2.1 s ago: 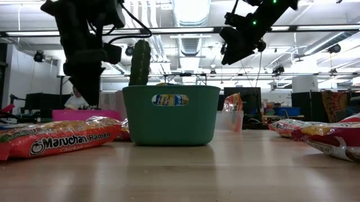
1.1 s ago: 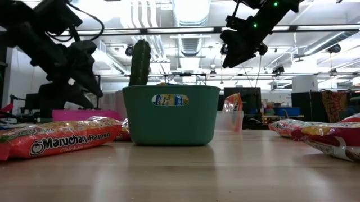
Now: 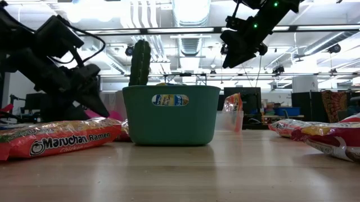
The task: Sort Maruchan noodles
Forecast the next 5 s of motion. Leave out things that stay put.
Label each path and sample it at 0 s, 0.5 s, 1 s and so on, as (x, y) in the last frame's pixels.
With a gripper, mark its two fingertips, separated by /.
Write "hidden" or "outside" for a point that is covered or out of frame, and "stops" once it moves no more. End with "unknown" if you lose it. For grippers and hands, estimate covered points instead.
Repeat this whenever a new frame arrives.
red and yellow Maruchan ramen packet: (105, 130) (98, 108) (91, 87) (83, 73) (77, 86) (79, 98) (77, 105) (74, 111) (71, 111) (69, 110) (69, 109)
robot's left gripper: (98, 129)/(108, 119) (104, 127)/(107, 124) (100, 88)/(100, 88) (92, 54)/(92, 54) (79, 77)/(79, 77) (84, 92)/(84, 92) (79, 97)/(79, 97) (76, 101)/(76, 102) (71, 95)/(71, 98) (67, 85)/(68, 88) (90, 68)/(93, 69)

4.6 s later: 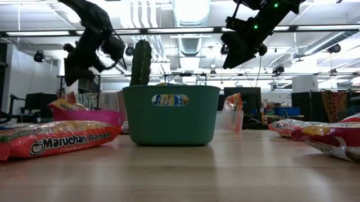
orange Maruchan ramen packet: (299, 128) (299, 128) (299, 128) (299, 128) (299, 128) (302, 128) (298, 117) (279, 94) (227, 57) (208, 85) hidden
robot's left gripper: (66, 81)/(67, 85) (102, 62)/(105, 63) (134, 45)/(134, 45) (137, 48)/(137, 49) (137, 48)/(137, 49) (138, 47)/(138, 48) (138, 47)/(138, 48) (145, 35)/(145, 36) stops
robot's right gripper: (225, 67)/(230, 67) (223, 69)/(228, 71) (259, 91)/(263, 98) (320, 108)/(317, 110) (333, 114)/(318, 112) (335, 146)/(322, 135) (315, 131)/(314, 131) (272, 76)/(272, 77) (226, 44)/(226, 45) (209, 76)/(210, 77) (196, 97)/(196, 98)

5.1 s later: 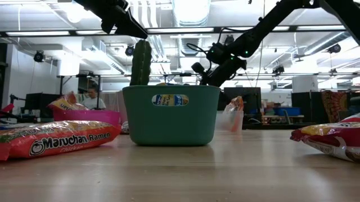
robot's left gripper: (146, 34)/(146, 36) (146, 34)/(146, 36) (146, 34)/(146, 37) (146, 34)/(146, 36) (146, 34)/(146, 36) (146, 34)/(147, 36) (146, 34)/(146, 36) (143, 41)/(143, 43) (141, 45)/(142, 45) stops
robot's right gripper: (196, 98)/(196, 99) (196, 98)/(200, 102) (196, 96)/(200, 99) (198, 91)/(198, 91) (204, 102)/(204, 102) (199, 98)/(203, 101) (200, 96)/(201, 97) (205, 55)/(205, 56) (263, 64)/(264, 64) (343, 94)/(345, 93) outside

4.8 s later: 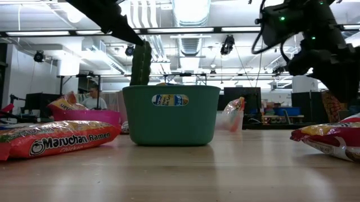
red-orange Maruchan ramen packet: (355, 125) (352, 125) (348, 126) (327, 119) (280, 101) (244, 89) (216, 85) (217, 106) (219, 110) (217, 111) (215, 112)
robot's right gripper: (352, 97)/outside outside outside (350, 119)/(350, 119) (275, 88)/(275, 88) (222, 62)/(222, 62) (220, 79)/(220, 79) (221, 98)/(221, 98) (225, 101)/(226, 102) (224, 94)/(229, 97) (220, 74)/(222, 75)

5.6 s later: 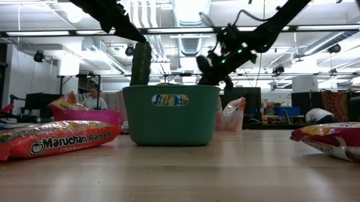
robot's left gripper: (144, 39)/(145, 41) (144, 40)/(144, 41) (143, 42)/(143, 43) (137, 49)/(138, 51) (124, 70)/(124, 69) (71, 91)/(69, 87) (38, 108)/(38, 110) (41, 108)/(41, 110) (48, 107)/(47, 112) (52, 105)/(54, 113) (39, 125)/(42, 134)
robot's right gripper: (200, 87)/(200, 87) (208, 113)/(208, 113) (207, 103)/(207, 103) (210, 102)/(210, 102) (206, 74)/(206, 74) (218, 51)/(218, 51) (216, 43)/(216, 43) (216, 44)/(216, 44) (216, 44)/(216, 44) stops

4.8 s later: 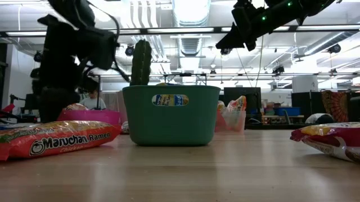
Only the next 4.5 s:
blue and white ramen packet: (24, 132) (25, 130) (40, 119) (94, 80) (140, 39) (159, 23) (162, 44) (170, 77) (170, 90) (170, 104)
robot's left gripper: (44, 121)/(47, 129) (39, 130)/(41, 136) (56, 118)/(56, 118) (99, 58)/(98, 58) (140, 10)/(140, 10) (155, 6)/(155, 6) (159, 21)/(159, 21) (170, 73)/(169, 73) (167, 78)/(159, 78) (147, 61)/(135, 58)
robot's right gripper: (217, 47)/(217, 47) (217, 47)/(217, 47) (217, 47)/(217, 47) (208, 47)/(209, 47) (194, 20)/(192, 30) (178, 23)/(176, 33) (181, 30)/(181, 31) (199, 55)/(199, 55) (199, 55)/(199, 55) (198, 64)/(198, 64)

